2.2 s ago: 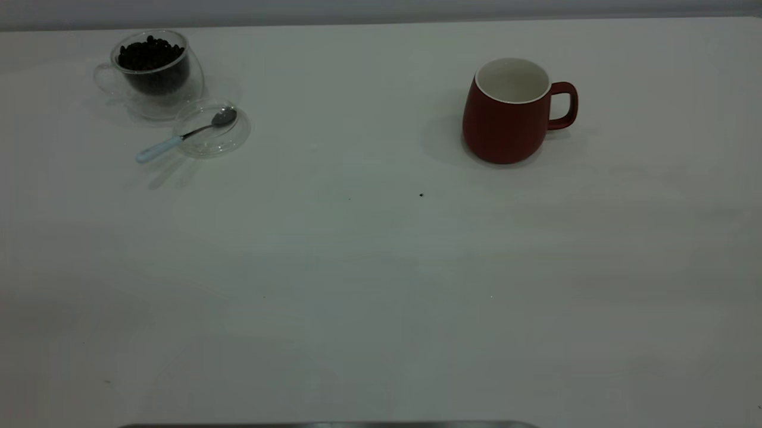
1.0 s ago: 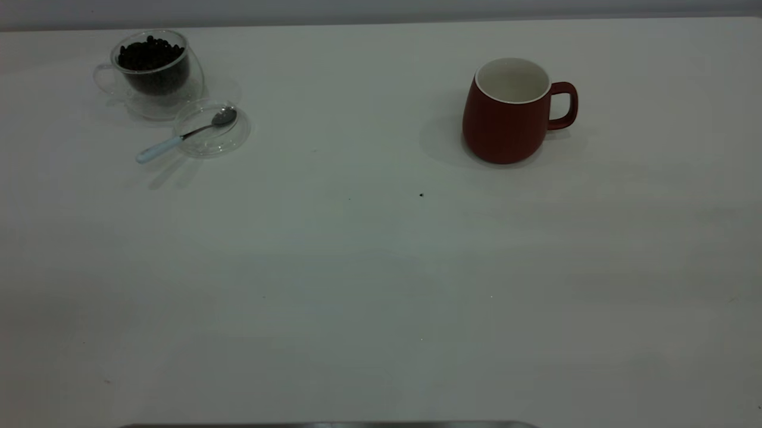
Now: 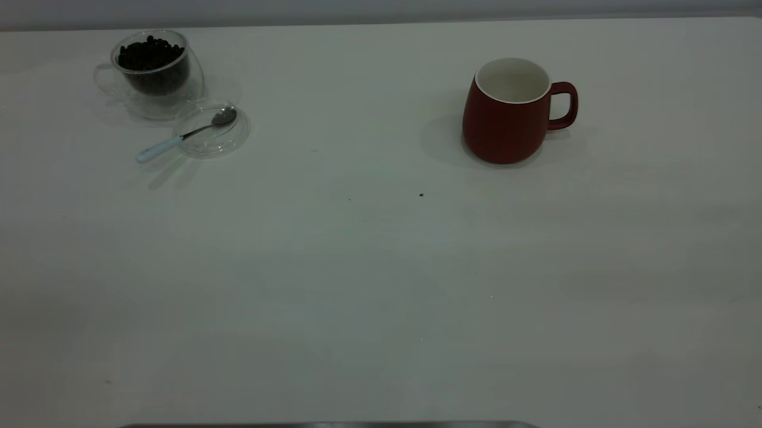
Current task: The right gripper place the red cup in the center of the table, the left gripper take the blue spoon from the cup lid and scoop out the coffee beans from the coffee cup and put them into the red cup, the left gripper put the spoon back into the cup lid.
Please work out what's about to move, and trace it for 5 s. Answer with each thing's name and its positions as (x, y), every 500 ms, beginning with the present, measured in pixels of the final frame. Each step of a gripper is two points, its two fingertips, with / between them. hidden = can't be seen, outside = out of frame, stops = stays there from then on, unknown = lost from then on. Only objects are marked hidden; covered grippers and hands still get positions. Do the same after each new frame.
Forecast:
red cup: (513, 111) (513, 111) (513, 111) (513, 111) (506, 111) (475, 113) (429, 121) (379, 132) stops
robot's right gripper: outside outside (686, 12)/(736, 31) (580, 59)/(616, 80) (534, 71)/(565, 96) (514, 83)/(544, 113) (432, 106)/(465, 130) (378, 109)/(413, 133) (404, 92)/(437, 119) (492, 19)/(530, 33) outside

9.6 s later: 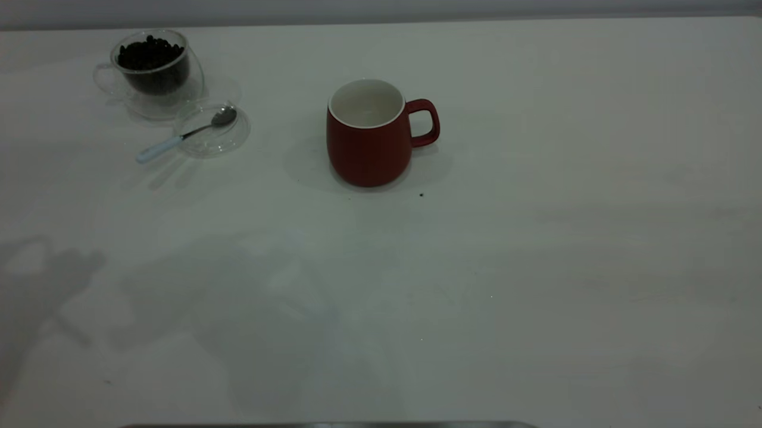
robot's left gripper: outside outside/(31, 154) (118, 144)/(158, 142) (150, 161)/(185, 161) (140, 140)/(174, 145) (115, 125)/(150, 132) (149, 121)/(181, 129) (156, 151)/(184, 161) (129, 142)/(158, 151) outside outside

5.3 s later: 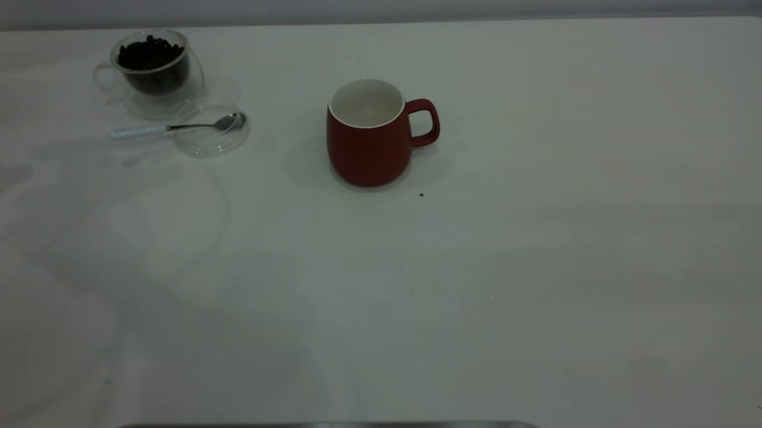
blue-handled spoon: (179, 126) (179, 126) (179, 128) (180, 128) (180, 128) (180, 128) (179, 121) (172, 104) (151, 86) (117, 73) (88, 63)
robot's left gripper: outside (46, 129)/(66, 102) (108, 136)/(134, 110) (107, 141)/(133, 112) (117, 162)/(142, 132) (125, 151)/(145, 125) (133, 142)/(141, 130) (127, 112)/(132, 104) (98, 62)/(101, 52) outside (32, 73)/(35, 64)

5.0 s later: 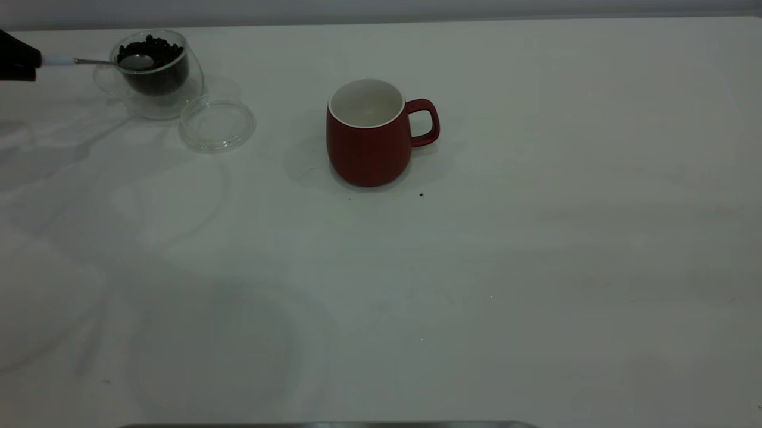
blue-handled spoon: (86, 62) (98, 65) (90, 59) (76, 37) (74, 27) (137, 38) (232, 46) (281, 54) (301, 78) (302, 75) hidden
robot's left gripper: (30, 70)/(33, 61) (59, 74)/(62, 65) (42, 72)/(44, 63) (18, 55)/(18, 45) (18, 46)/(17, 36) (84, 57)/(85, 47) (186, 55)/(187, 45) (238, 59)/(241, 50) (241, 84)/(244, 76) (241, 84)/(243, 79) (240, 84)/(241, 82)

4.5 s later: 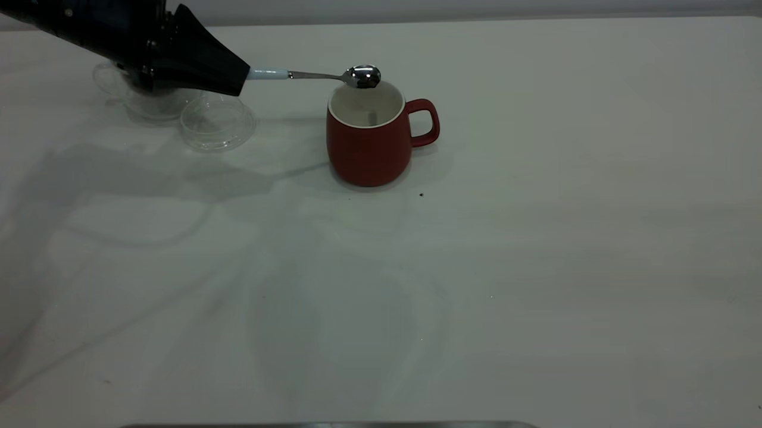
blue-handled spoon: (302, 75) hidden hidden hidden (89, 70) (153, 136) (170, 124) (170, 121) (177, 127) (181, 127) (183, 124)
robot's left gripper: (241, 84)/(243, 78) (240, 84)/(242, 82) (232, 69)/(233, 67) outside (32, 99)/(33, 89) (122, 163)/(124, 154) (141, 143)/(143, 134) (140, 141)/(141, 131) (141, 147)/(143, 137) (151, 140)/(153, 131) (151, 141)/(153, 131)

